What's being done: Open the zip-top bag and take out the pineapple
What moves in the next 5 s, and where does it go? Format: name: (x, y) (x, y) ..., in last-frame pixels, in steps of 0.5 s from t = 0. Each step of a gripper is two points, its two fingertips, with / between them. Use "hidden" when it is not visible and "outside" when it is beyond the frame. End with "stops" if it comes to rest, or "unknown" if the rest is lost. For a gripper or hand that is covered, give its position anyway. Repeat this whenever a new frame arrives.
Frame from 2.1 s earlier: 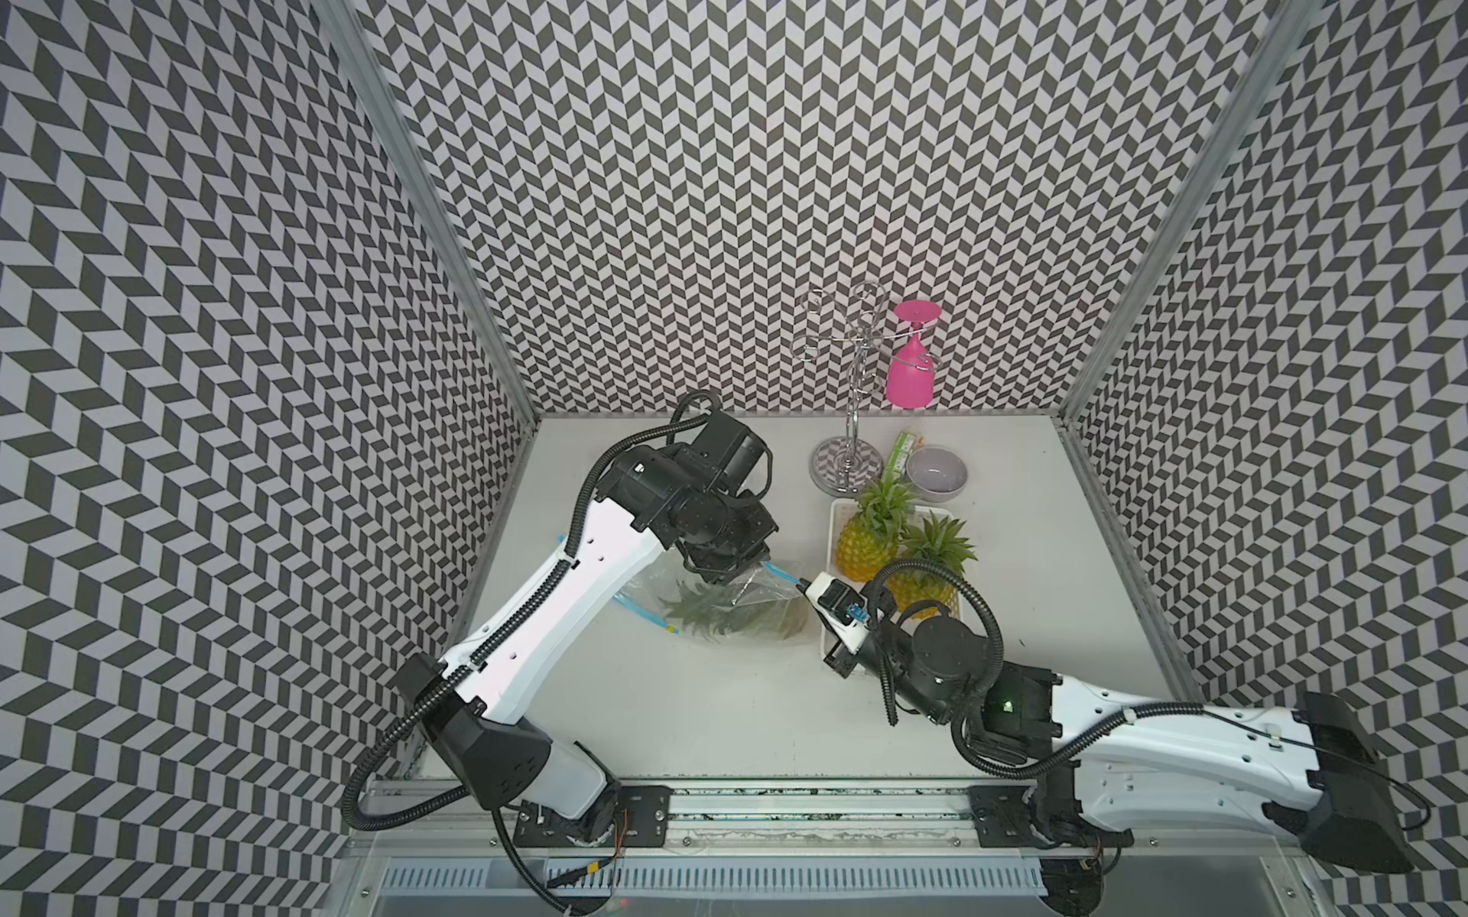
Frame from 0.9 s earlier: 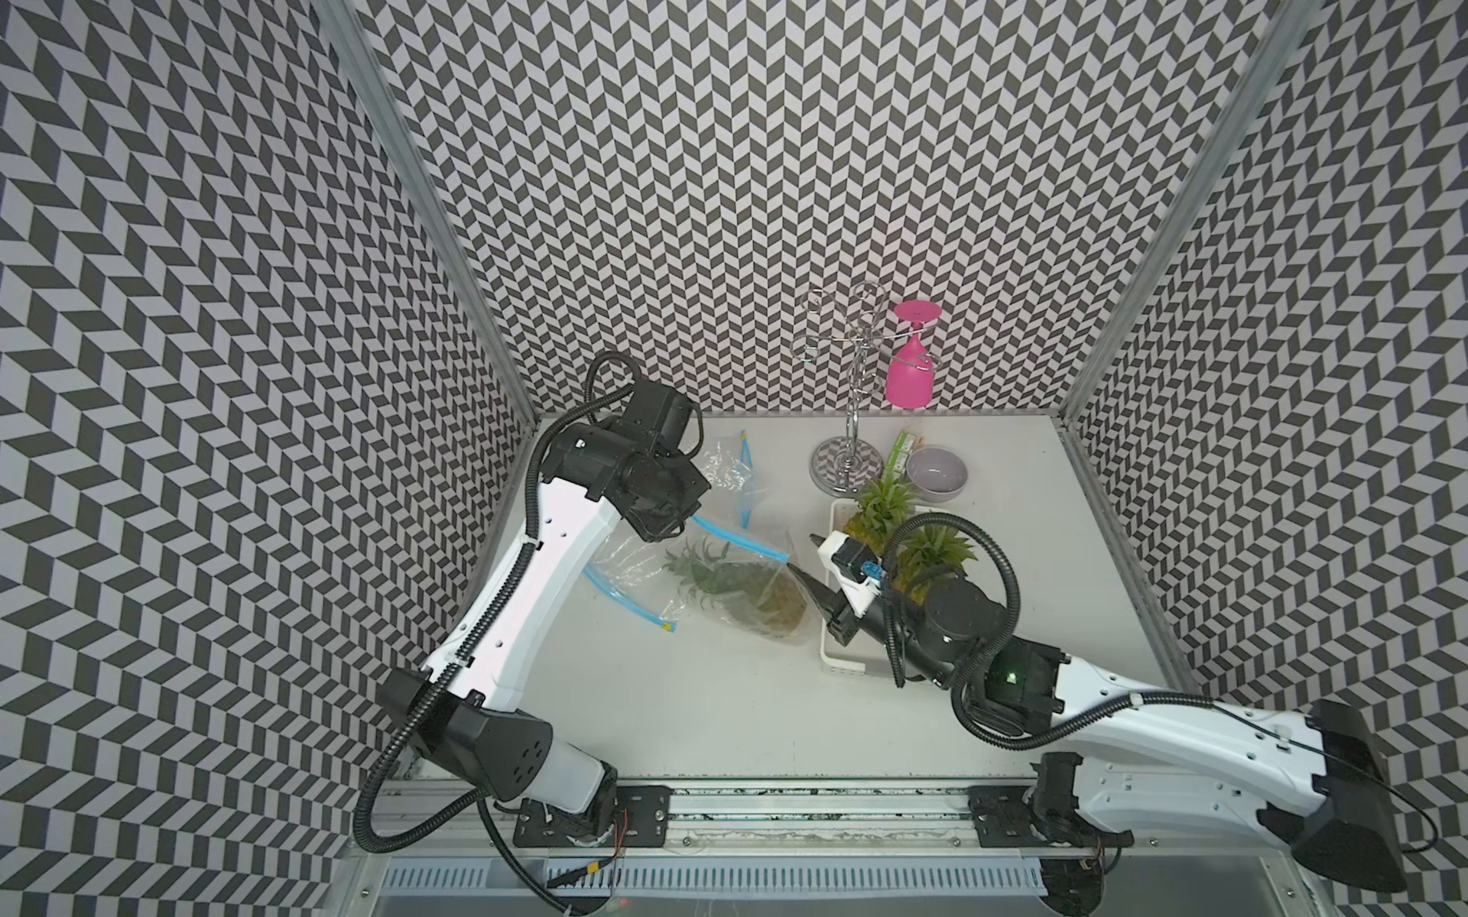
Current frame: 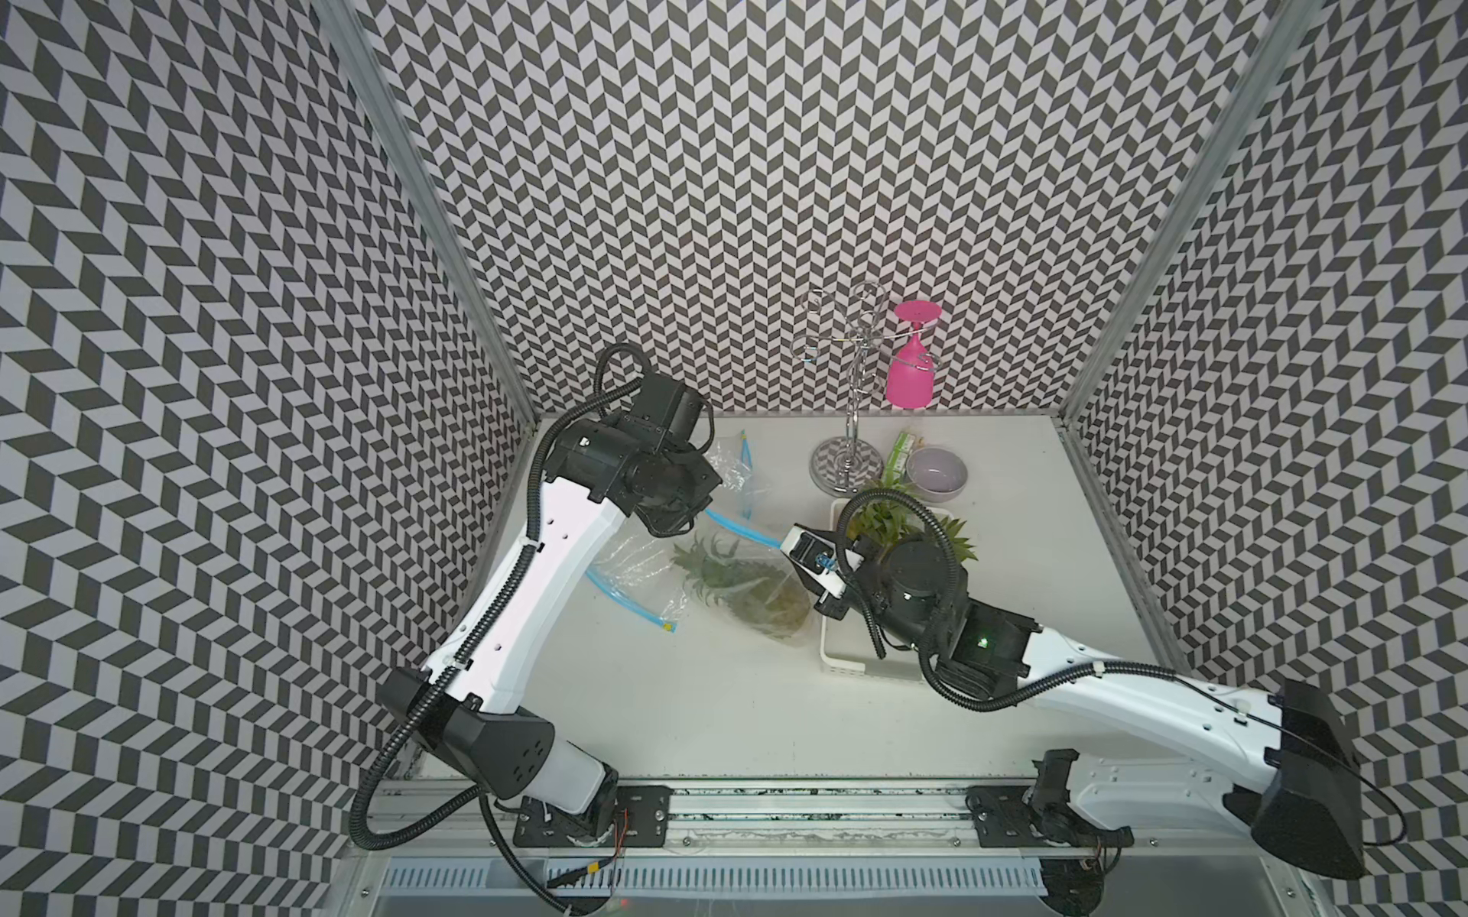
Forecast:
greenish pineapple: (752, 589) (752, 589) (759, 589) (761, 587) (764, 587) (765, 585) (767, 585) (771, 585) (774, 587) (778, 591) (783, 595)
clear zip-top bag with blue seal: (745, 575) (745, 575) (752, 573) (752, 567) (752, 564) (754, 559) (758, 560) (769, 562) (771, 567) (777, 571) (783, 574)
robot's left gripper: (701, 503)/(704, 500) (701, 502)/(703, 500) (710, 495)/(712, 493) (691, 480)/(693, 478) (685, 471)/(688, 468) (690, 460)/(692, 458) (709, 464)/(710, 461) (728, 469)/(730, 466) (735, 471)/(737, 468) (752, 471)/(754, 468) (782, 471)/(784, 468)
robot's right gripper: (782, 549)/(794, 529) (785, 543)/(785, 541) (797, 554)/(798, 552) (805, 557)/(806, 555) (809, 558)/(810, 556) (808, 557)/(809, 555) (796, 560)/(797, 558) (808, 538)/(815, 530) (771, 536)/(773, 535) (789, 519)/(791, 518) (788, 540)/(799, 527)

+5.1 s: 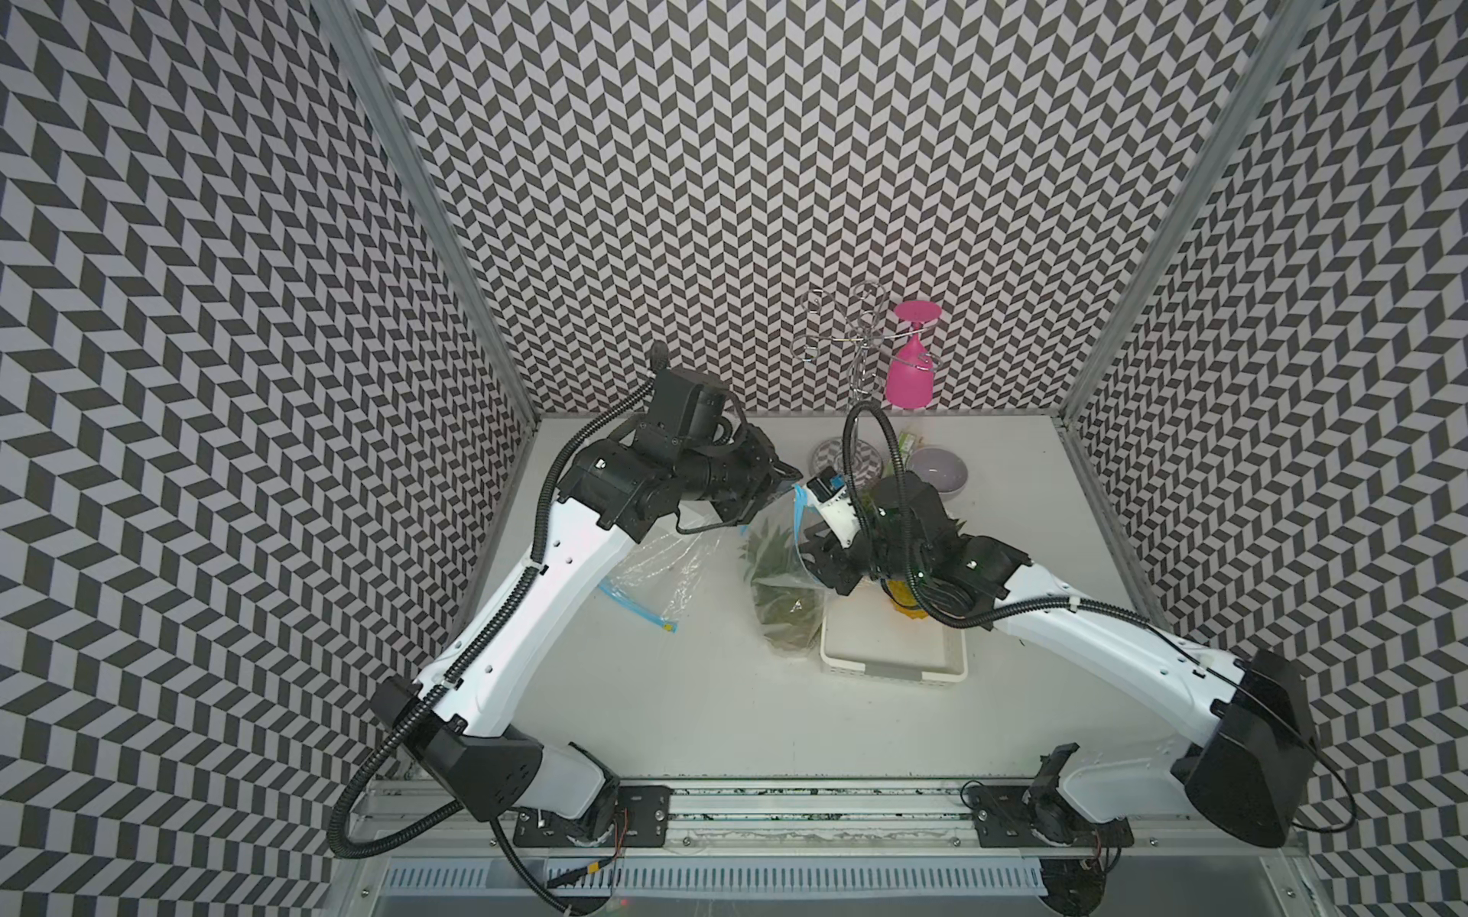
clear zip-top bag with blue seal: (784, 575) (791, 581) (798, 587) (797, 591) (797, 596) stops
robot's left gripper: (800, 480)/(802, 477) (833, 506)/(835, 502) (844, 515)/(845, 511) (840, 523)/(841, 519) (850, 523)/(853, 516) (744, 550)/(769, 508) (778, 570)/(794, 550) (777, 567)/(778, 567) (777, 575)/(778, 574) stops
robot's right gripper: (788, 553)/(803, 536) (791, 569)/(815, 543) (778, 567)/(812, 538) (763, 548)/(810, 520) (793, 548)/(795, 547) (802, 571)/(804, 570) (800, 573)/(802, 572) (802, 596)/(824, 574) (790, 595)/(811, 577) (812, 580)/(822, 572) (781, 597)/(795, 586)

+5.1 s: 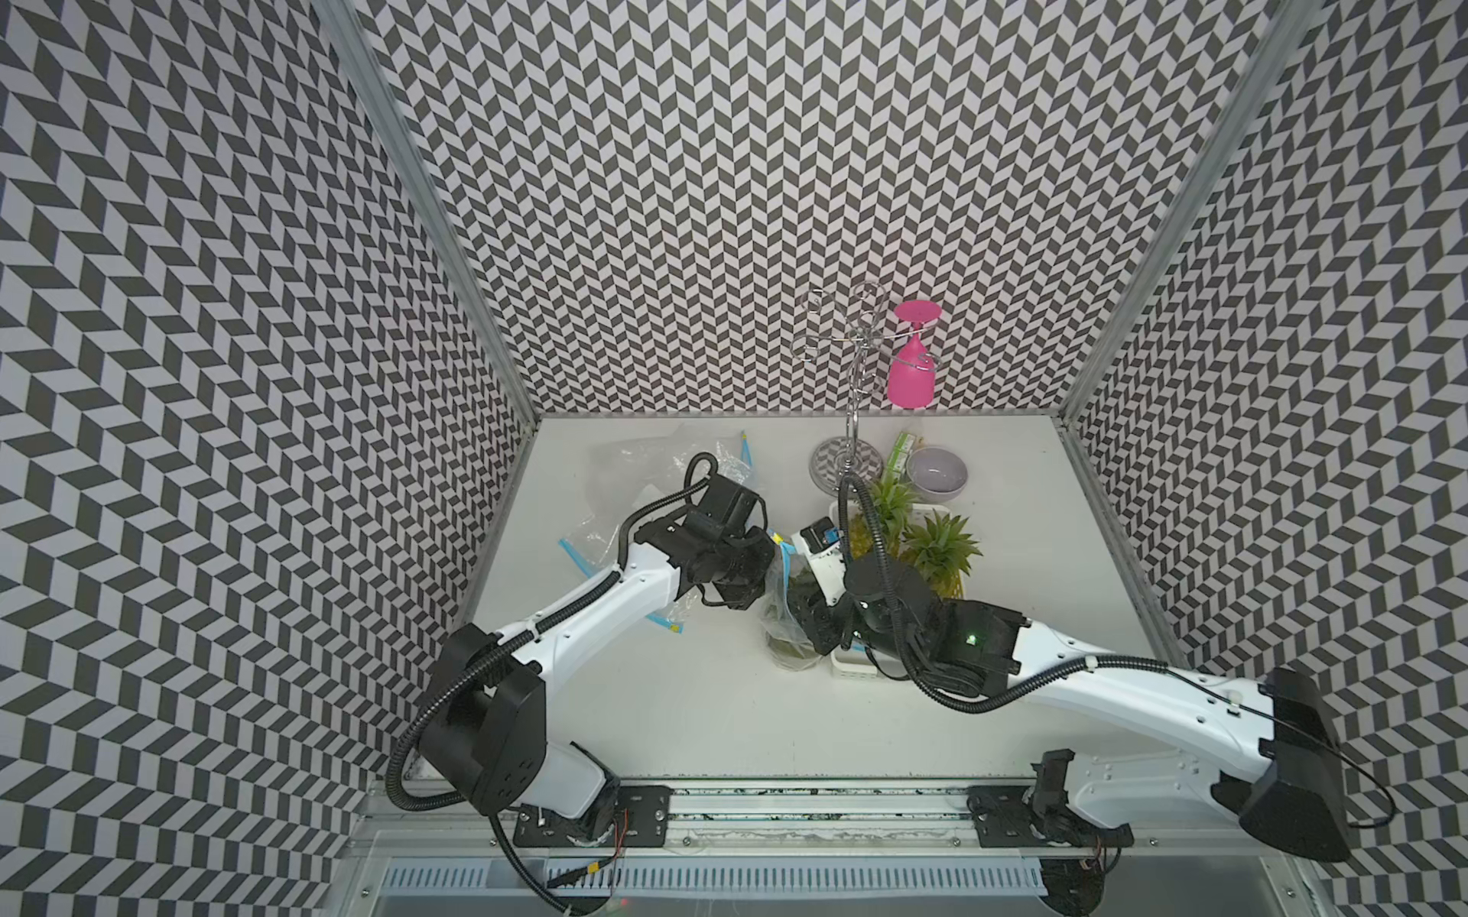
greenish pineapple: (798, 619) (801, 621) (801, 621) (803, 621) (807, 596) (812, 576) (812, 598) (810, 589) (811, 535) (813, 480) (816, 442)
clear zip-top bag with blue seal: (798, 605) (801, 605) (801, 605) (801, 603) (805, 575) (809, 554) (807, 576) (806, 563) (804, 523) (799, 481) (795, 447)
robot's left gripper: (787, 582)/(787, 581) (788, 583)/(789, 583) (790, 584)/(790, 584) (788, 580)/(788, 579) (745, 577)/(774, 544) (733, 578)/(759, 521) (753, 585)/(769, 525) (743, 561)/(743, 560) (743, 539)/(743, 538) (688, 517)/(726, 475) (707, 533)/(713, 476)
robot's right gripper: (781, 592)/(798, 579) (796, 582)/(825, 561) (788, 592)/(827, 565) (790, 573)/(802, 565) (813, 557)/(818, 554) (812, 518)/(816, 515) (811, 546)/(815, 543) (811, 529)/(815, 526) (835, 467)/(839, 465) (859, 386)/(863, 388) (874, 373)/(877, 376)

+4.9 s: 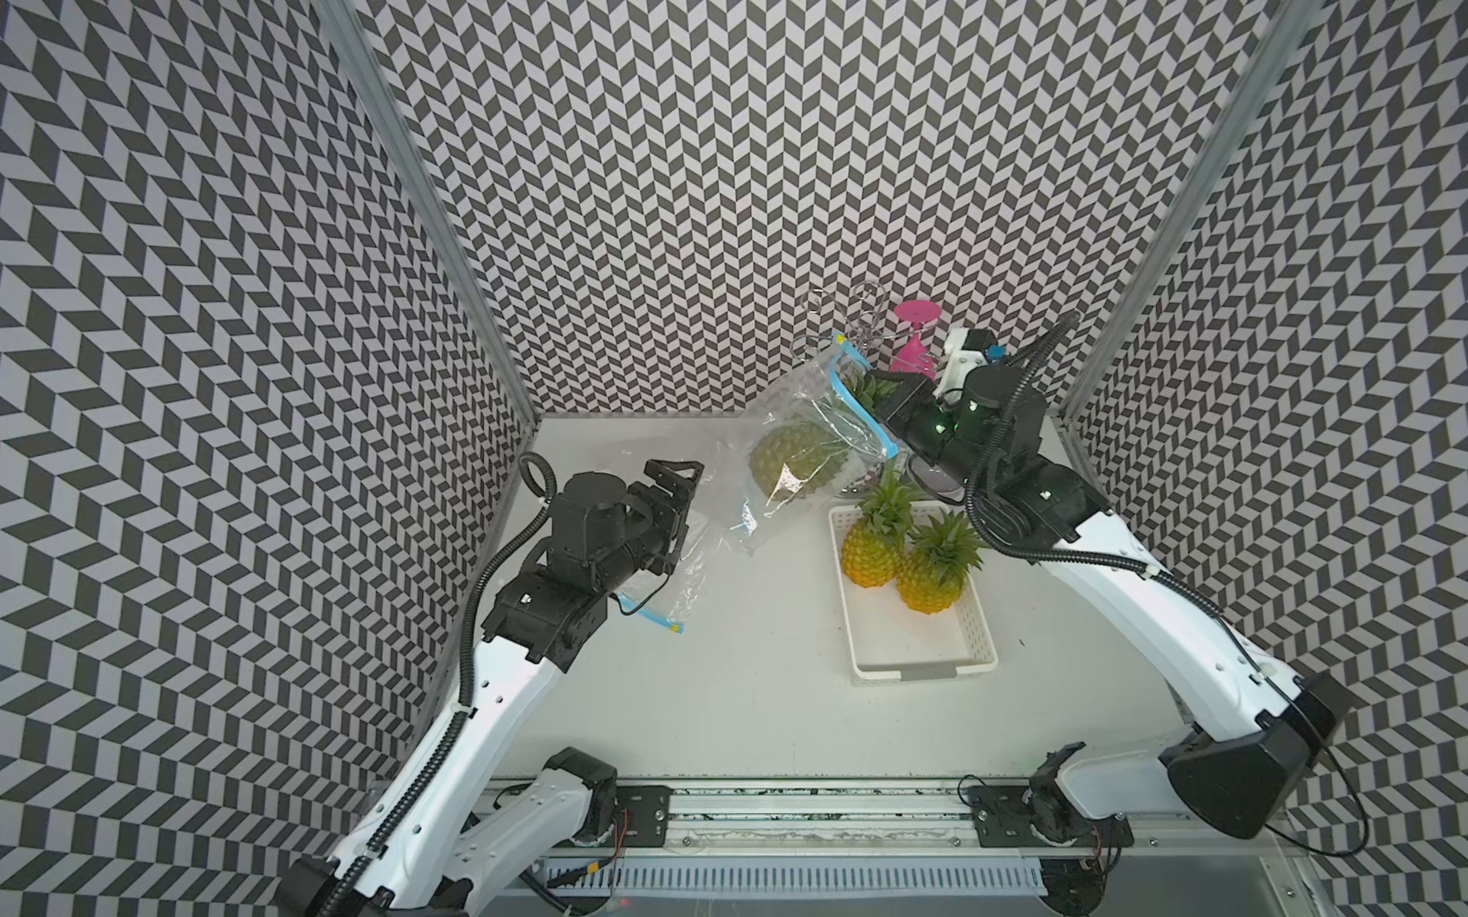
greenish pineapple: (814, 445) (829, 433) (859, 417) (876, 406) (872, 499) (878, 574) (901, 608) (900, 624) stops
robot's left gripper: (689, 523)/(703, 467) (748, 517)/(751, 475) (704, 488)/(704, 487) (671, 480)/(671, 479) (671, 412)/(671, 411) (663, 374)/(663, 373) (684, 401)/(688, 394) (694, 409)/(723, 372) (697, 420)/(750, 386) (638, 536)/(699, 514) (584, 553)/(648, 535)
robot's right gripper: (871, 373)/(875, 377) (872, 372)/(875, 376) (902, 362)/(905, 366) (944, 342)/(946, 346) (943, 383)/(946, 386) (879, 516)/(884, 514) (894, 553)/(899, 550) (879, 572)/(916, 549) (991, 397)/(1063, 416) (1057, 524)/(1114, 565) (1008, 538)/(1066, 560)

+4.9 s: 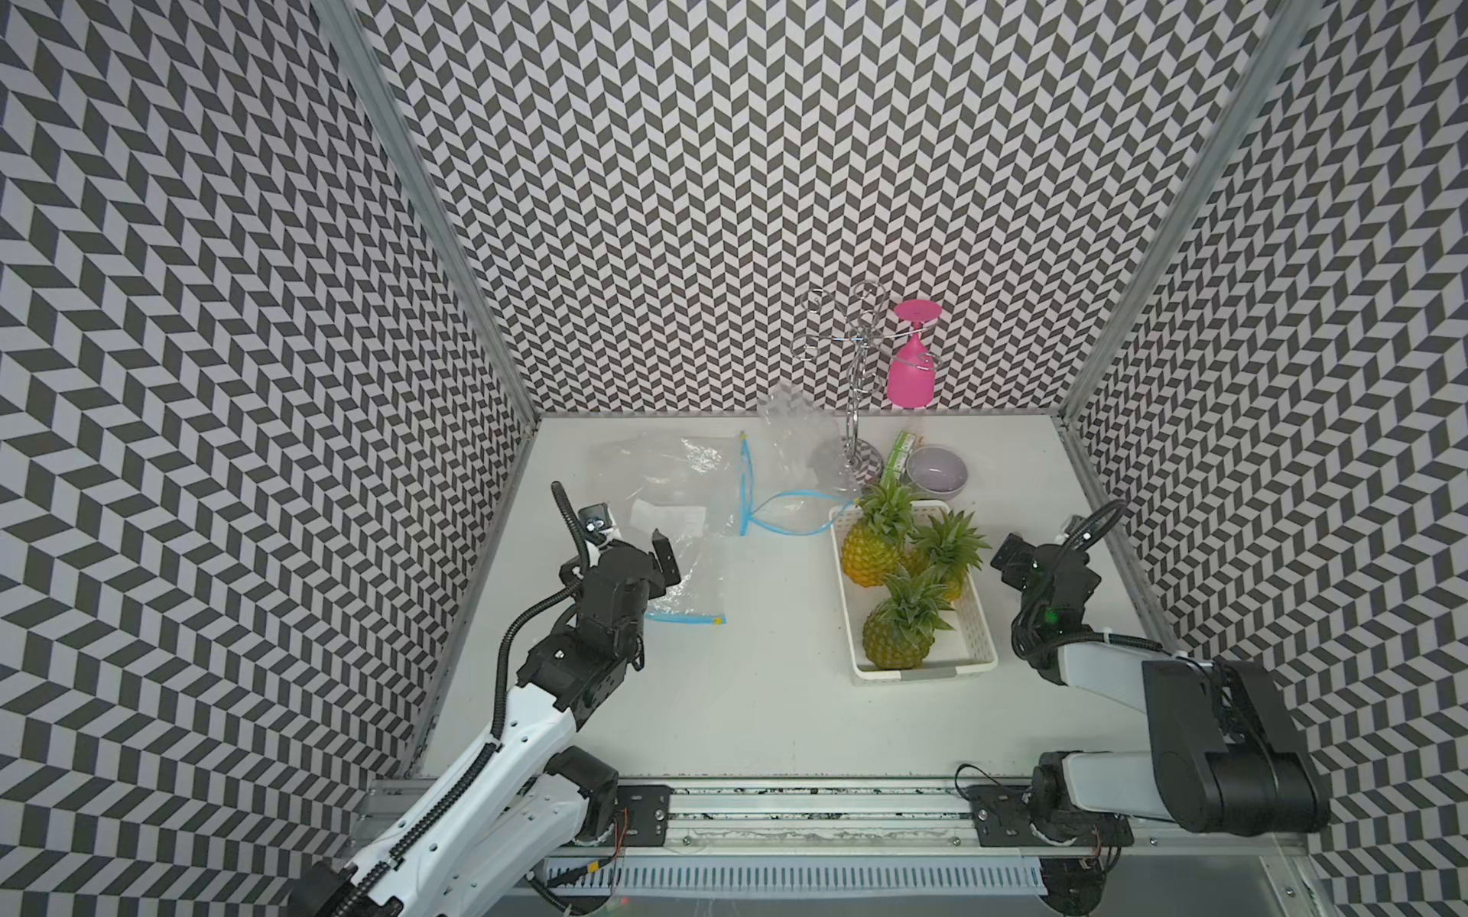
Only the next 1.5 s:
robot's right gripper: (1016, 535)/(1073, 561) (984, 526)/(1043, 536) stops

